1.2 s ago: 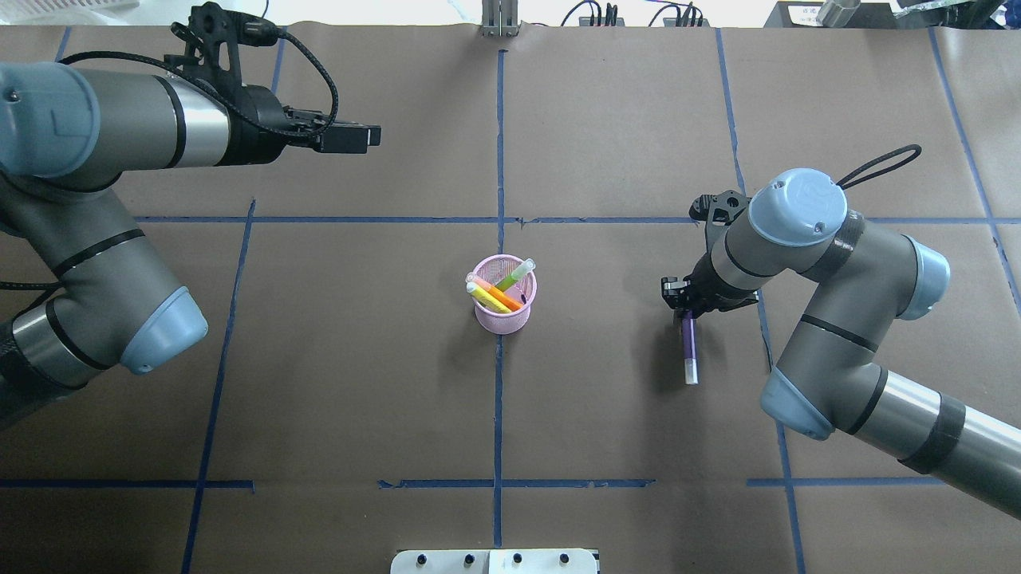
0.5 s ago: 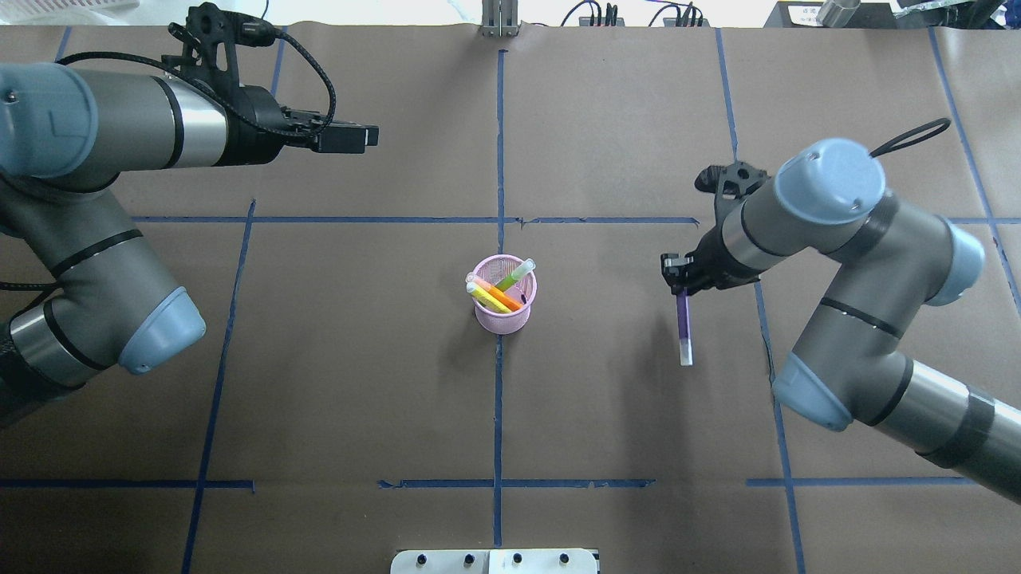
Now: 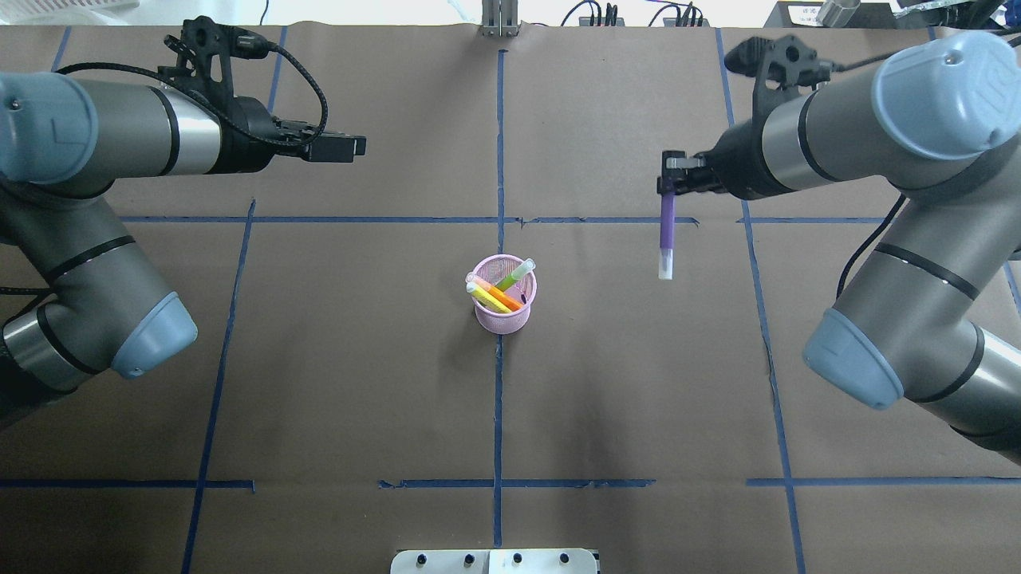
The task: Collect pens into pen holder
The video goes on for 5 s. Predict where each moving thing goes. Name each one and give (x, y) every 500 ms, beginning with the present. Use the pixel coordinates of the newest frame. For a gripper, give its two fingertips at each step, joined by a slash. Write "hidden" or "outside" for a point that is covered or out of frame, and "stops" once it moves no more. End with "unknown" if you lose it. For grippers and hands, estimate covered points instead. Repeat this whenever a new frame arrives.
purple pen: (667, 217) (600, 192) (550, 209) (510, 249) (508, 255) (507, 262) (505, 272) stops
robot's left gripper: (310, 131)/(363, 145) (294, 139)/(347, 152) (265, 143)/(319, 155) (238, 158)/(292, 168) (225, 169)/(278, 177) (225, 171)/(278, 179) (226, 172)/(279, 180) (225, 173)/(277, 181) (174, 158)/(227, 166) (109, 139)/(167, 152) (42, 151)/(105, 163)
robot's right gripper: (659, 188)/(671, 190) (594, 148)/(607, 148) (528, 177)/(542, 176) (498, 218)/(511, 215) (495, 226)/(507, 222) (496, 235)/(507, 231) (480, 249)/(511, 239) (465, 249)/(527, 226) (541, 203)/(604, 180) (776, 136)/(843, 109) (1004, 152)/outside

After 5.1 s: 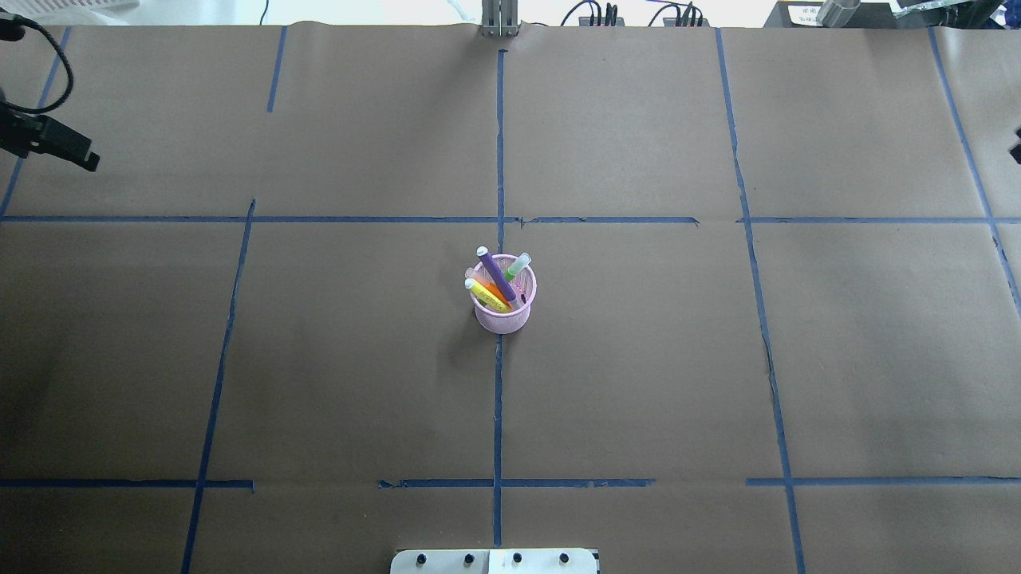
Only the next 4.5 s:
robot's left gripper: (31, 151)/(94, 164) outside outside outside outside outside stops
robot's right gripper: (1018, 162)/outside outside outside outside outside stops

